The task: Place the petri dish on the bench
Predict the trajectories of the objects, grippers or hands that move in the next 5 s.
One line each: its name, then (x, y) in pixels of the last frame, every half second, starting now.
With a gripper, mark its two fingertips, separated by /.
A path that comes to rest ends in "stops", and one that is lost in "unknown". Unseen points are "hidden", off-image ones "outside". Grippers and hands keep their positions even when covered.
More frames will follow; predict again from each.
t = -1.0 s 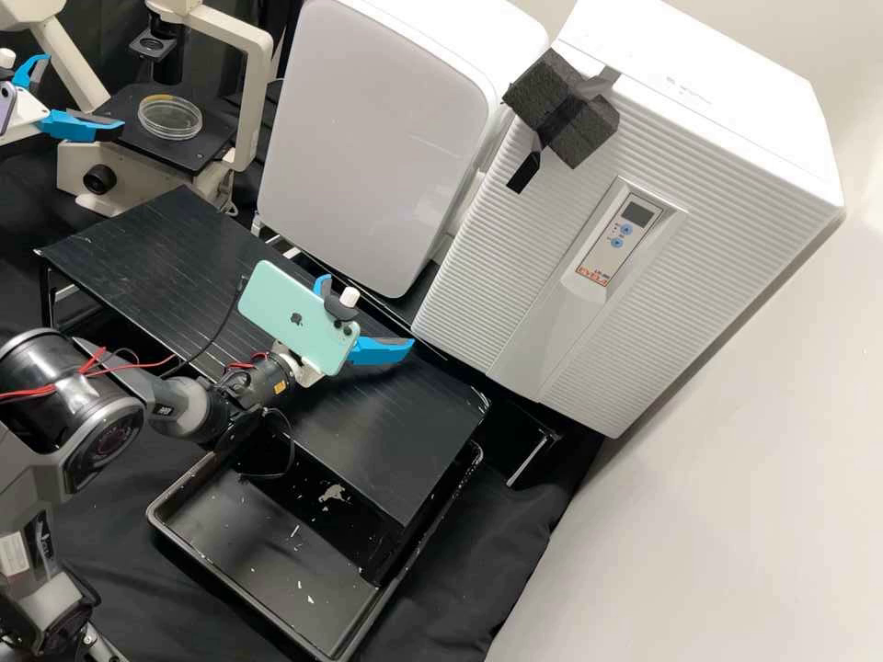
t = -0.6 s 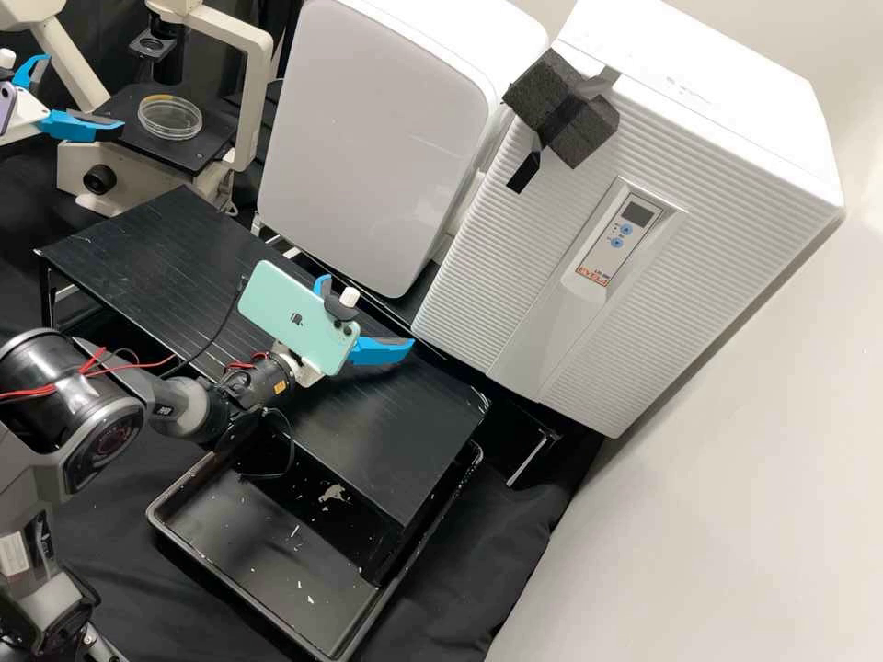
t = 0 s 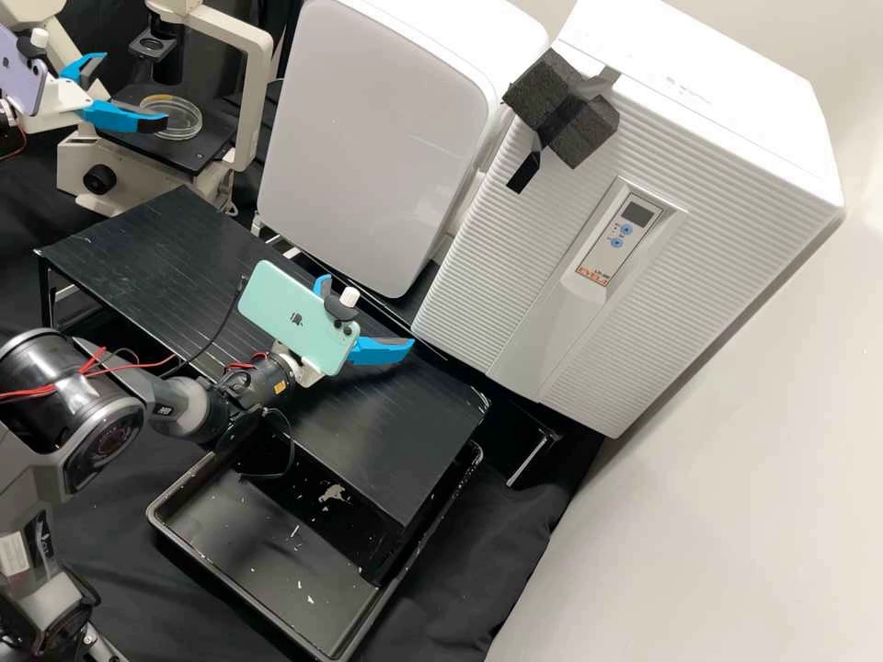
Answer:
left gripper: (168, 119)/(106, 55) (176, 127)/(110, 65) (183, 135)/(113, 75) (188, 140)/(118, 79) (191, 140)/(122, 79) (194, 136)/(127, 78) (196, 134)/(128, 77) (196, 134)/(128, 77) (193, 129)/(135, 81) (190, 124)/(145, 85) (190, 124)/(151, 87)

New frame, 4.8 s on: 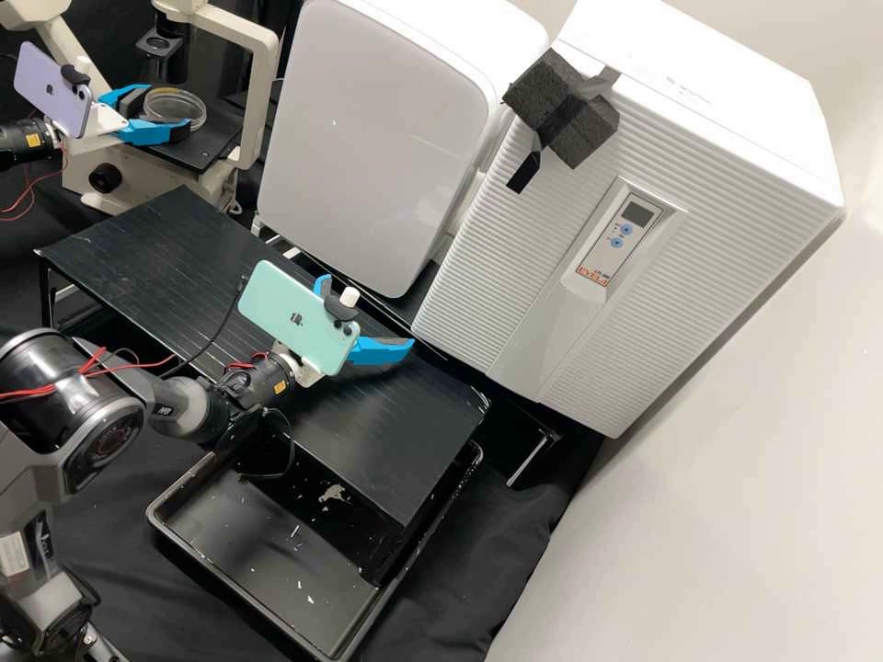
clear petri dish: (175, 109) (177, 112) (169, 121) (156, 123) (127, 101) (128, 94) (143, 98) (179, 139) (222, 207) (241, 253) (241, 277)
left gripper: (190, 123)/(150, 87) (190, 126)/(152, 88) (181, 135)/(146, 97) (168, 137)/(133, 99) (142, 111)/(103, 79) (143, 103)/(103, 72) (156, 108)/(118, 74) (187, 153)/(161, 111) (215, 226)/(214, 172) (231, 265)/(239, 219) (231, 294)/(244, 244)

